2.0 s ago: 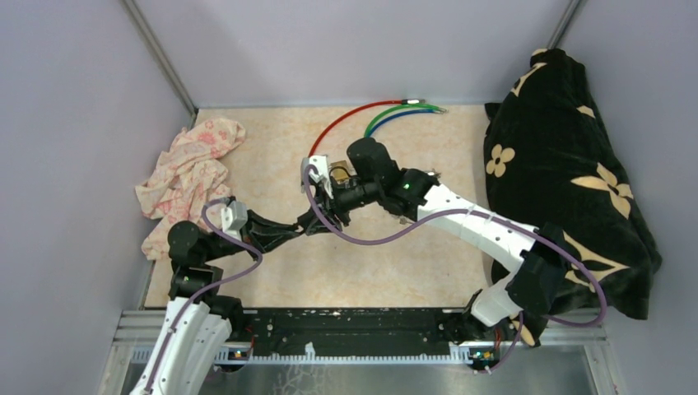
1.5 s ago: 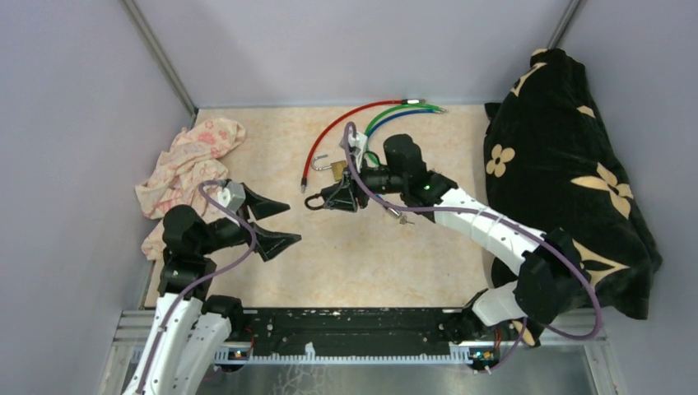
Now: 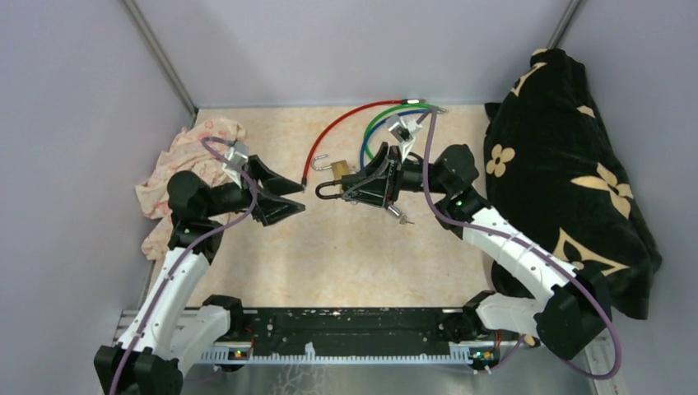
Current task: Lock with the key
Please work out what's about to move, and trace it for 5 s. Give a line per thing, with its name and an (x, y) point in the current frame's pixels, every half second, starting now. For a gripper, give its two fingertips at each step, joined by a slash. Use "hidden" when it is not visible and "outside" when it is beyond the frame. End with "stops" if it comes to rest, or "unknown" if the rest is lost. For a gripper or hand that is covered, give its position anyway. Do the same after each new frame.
black padlock: (336, 189) (337, 190) (339, 191) (342, 188) (345, 183) (348, 176) (351, 171) (353, 169) (355, 179) (355, 168) (357, 160)
robot's left gripper: (303, 188)/(305, 206) (324, 186)/(322, 209) (322, 194)/(322, 195) (327, 189)/(327, 189) (330, 185)/(330, 185) (335, 179)/(335, 179) (342, 174)/(342, 174) (348, 174)/(348, 174) (351, 191)/(351, 191) (348, 169)/(348, 169) (353, 165)/(353, 165)
robot's right gripper: (342, 192)/(342, 184) (341, 197)/(341, 187) (336, 198)/(335, 188) (334, 191)/(334, 181) (334, 189)/(334, 179) (336, 182)/(336, 173) (341, 177)/(341, 168) (344, 176)/(344, 167) (348, 189)/(346, 179) (343, 173)/(344, 164) (345, 168)/(346, 159)

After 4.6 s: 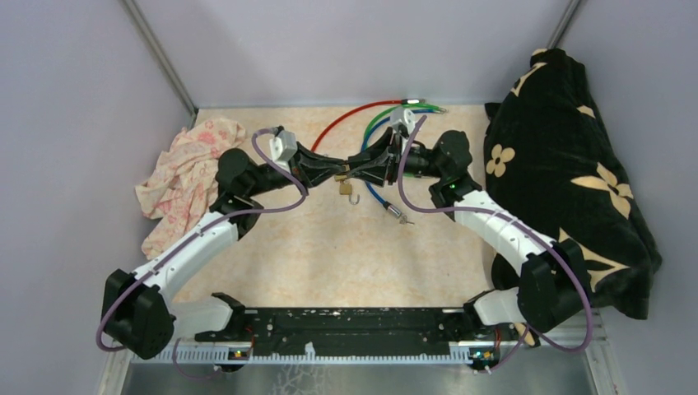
black padlock: (354, 165) (358, 158) (356, 153) (357, 154) (357, 152) (358, 150) (359, 148) (358, 172) (349, 192) (337, 203) (335, 203)
robot's left gripper: (349, 169)/(349, 169) (354, 163)/(354, 163) (353, 158)/(353, 158) (354, 159)/(354, 159) (353, 158)/(353, 158) (358, 156)/(358, 156) (359, 155)/(359, 155) (356, 180)/(356, 180) (343, 196)/(343, 196) (329, 206)/(329, 206) (328, 205)/(328, 205)
robot's right gripper: (343, 172)/(344, 163) (345, 166)/(347, 157) (344, 161)/(345, 150) (345, 162)/(346, 151) (344, 162)/(345, 151) (346, 159)/(348, 148) (347, 158)/(348, 147) (350, 181)/(351, 170) (343, 212)/(342, 182) (355, 200)/(356, 182) (355, 199)/(355, 191)

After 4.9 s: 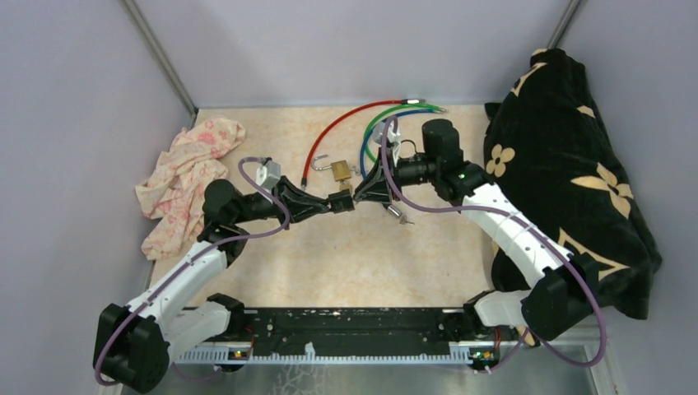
black padlock: (335, 203) (326, 205) (284, 207) (266, 225) (263, 233) stops
black-headed key: (356, 199) (355, 197) (361, 185) (308, 224) (290, 241) (292, 244) stops
robot's left gripper: (328, 205)/(328, 205) (325, 202)/(325, 202) (288, 205)/(288, 205) (260, 230)/(260, 228) (256, 245)/(260, 224) (254, 245)/(260, 220) (252, 253)/(258, 227) (242, 247)/(251, 221) (239, 242)/(250, 218) (240, 239)/(250, 215) (243, 209)/(264, 201)
robot's right gripper: (354, 197)/(355, 191) (355, 196)/(355, 195) (382, 170)/(383, 169) (304, 225)/(305, 224) (290, 241)/(291, 240) (292, 233)/(306, 220) (324, 175)/(346, 163) (329, 178)/(350, 168) (331, 179)/(349, 170) (334, 181)/(353, 174) (340, 176)/(350, 173)

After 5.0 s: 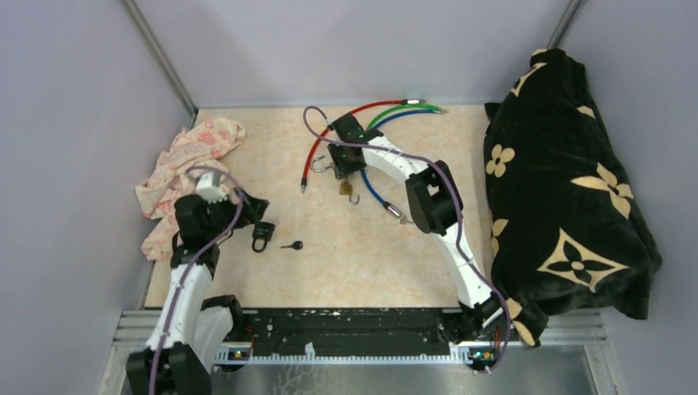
large brass padlock: (334, 169) (333, 190) (340, 188) (340, 188) (337, 191) (337, 195) (334, 199) (332, 200) (336, 196) stops
small brass padlock: (348, 192) (351, 208) (351, 212) stops
silver keys: hidden hidden hidden hidden (353, 195) (357, 199) hidden hidden (365, 206) stops
robot's left gripper: (246, 205)/(268, 201) (306, 169)/(314, 196) (325, 182)/(326, 202) (324, 190)/(324, 191) (328, 188)/(328, 189) (331, 191)/(331, 192) (327, 192)/(327, 193) (325, 191)/(326, 192) (315, 179)/(324, 203) (319, 185)/(325, 202) (329, 198)/(329, 198)
robot's right gripper: (340, 177)/(350, 173) (342, 198)/(353, 195) (343, 200)/(353, 197) (342, 198)/(352, 196) (352, 179)/(369, 170) (355, 200)/(360, 180) (337, 204)/(335, 185) (334, 202)/(333, 199) (339, 196)/(340, 193) (346, 201)/(347, 197) (343, 202)/(343, 199)

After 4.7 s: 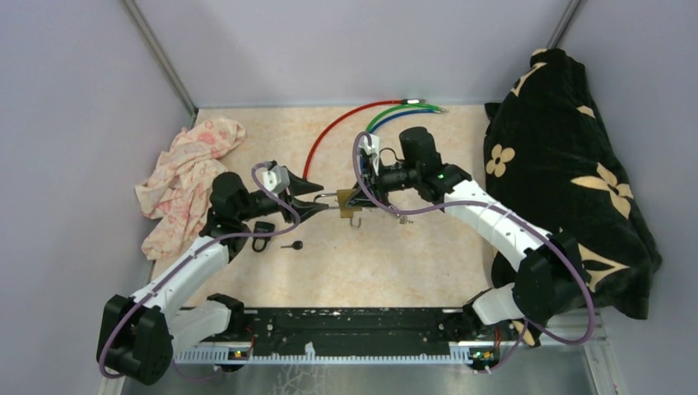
large brass padlock: (338, 200) (337, 199) (337, 194) (337, 189) (337, 184) (339, 180) (341, 176) stops
robot's left gripper: (324, 188)/(328, 205) (328, 197)/(328, 197) (326, 185)/(326, 185) (327, 186)/(327, 186) (326, 185)/(327, 188) (320, 177)/(324, 186) (326, 185)/(326, 185) (327, 185)/(327, 185) (329, 179)/(329, 179) stops
robot's right gripper: (345, 202)/(345, 199) (343, 202)/(343, 198) (335, 198)/(336, 176) (334, 193)/(333, 184) (334, 193)/(334, 188) (335, 185)/(335, 181) stops

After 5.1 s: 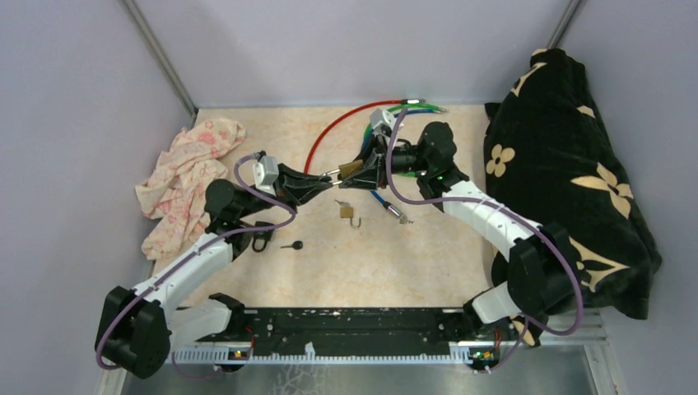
large brass padlock: (344, 172) (337, 177) (334, 184) (336, 189) (336, 189) (335, 187) (337, 185) (338, 184) (340, 181) (340, 176) (340, 168)
robot's left gripper: (333, 184)/(333, 184) (335, 184)/(336, 187) (332, 188)/(332, 189) (332, 193)/(333, 194) (333, 194)/(333, 195) (331, 187)/(333, 195) (320, 185)/(320, 186) (322, 189)/(322, 189) (324, 185)/(324, 185) (326, 180)/(326, 180) (328, 168)/(328, 168)

